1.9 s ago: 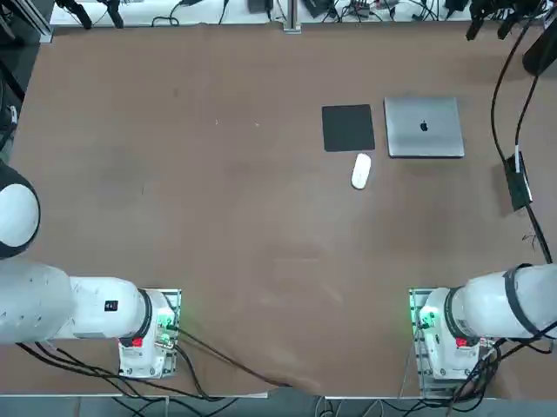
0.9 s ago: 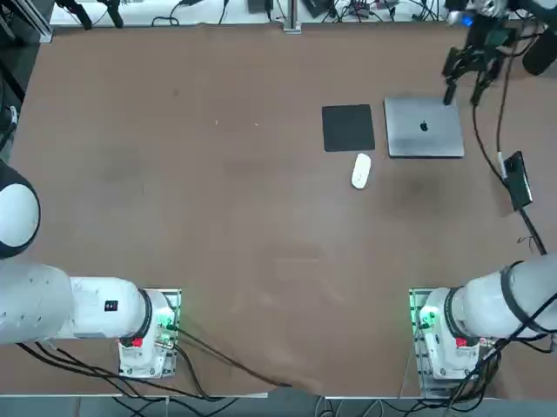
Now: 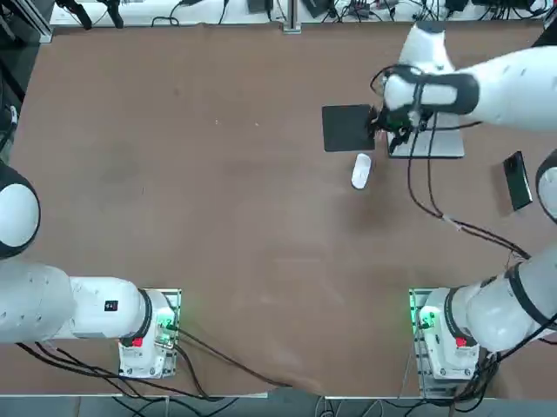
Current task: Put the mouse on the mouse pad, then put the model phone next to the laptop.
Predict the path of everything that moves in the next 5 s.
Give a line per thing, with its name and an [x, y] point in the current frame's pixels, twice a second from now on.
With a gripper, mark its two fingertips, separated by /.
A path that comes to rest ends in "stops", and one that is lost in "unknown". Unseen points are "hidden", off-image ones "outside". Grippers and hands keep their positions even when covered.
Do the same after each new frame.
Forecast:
white computer mouse: [361, 171] [361, 171] [361, 171] [361, 171] [361, 171] [362, 172] [361, 164] [361, 139] [356, 127] [350, 123] [349, 124]
right gripper: [370, 142]/[392, 149] [357, 152]/[378, 161] [351, 158]/[372, 167] [351, 167]/[372, 174] [352, 169]/[372, 176] [352, 170]/[371, 176] [352, 163]/[370, 169] [352, 135]/[371, 139] [346, 123]/[365, 126] [341, 120]/[359, 122] [337, 117]/[361, 118]

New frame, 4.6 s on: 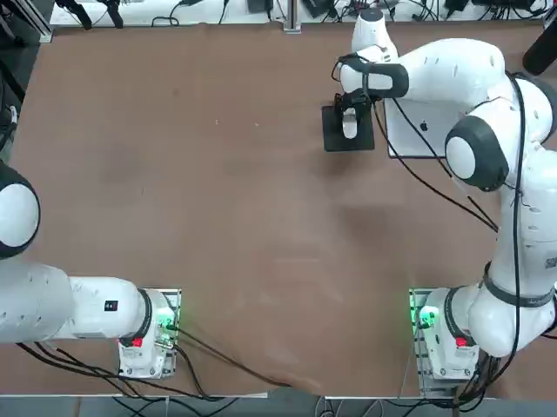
dark green model phone: hidden hidden [518, 181] [518, 181] [518, 181] [518, 181] [518, 181] [518, 181] [519, 177] [502, 129] [482, 118]
right gripper: [340, 120]/[359, 122] [336, 116]/[362, 117] [364, 91]/[386, 93] [440, 94]/[467, 96] [501, 134]/[527, 138] [504, 148]/[525, 152] [507, 162]/[522, 166] [509, 176]/[519, 180] [510, 173]/[520, 176] [497, 125]/[506, 129] [476, 116]/[484, 120]

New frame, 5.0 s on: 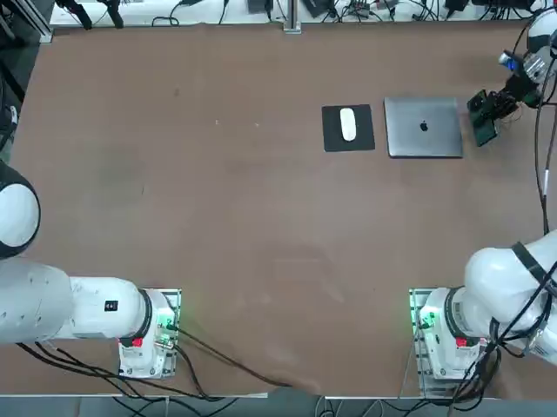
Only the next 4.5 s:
dark green model phone: [482, 118] [476, 117] [475, 118] [471, 121] [471, 121] stops
right gripper: [476, 116]/[484, 120] [471, 116]/[479, 120] [470, 117]/[477, 121] [466, 120]/[473, 123] [467, 120]/[475, 124] [471, 121]/[482, 127] [486, 107]/[500, 114] [510, 81]/[531, 84] [465, 50]/[489, 50] [448, 43]/[476, 42]

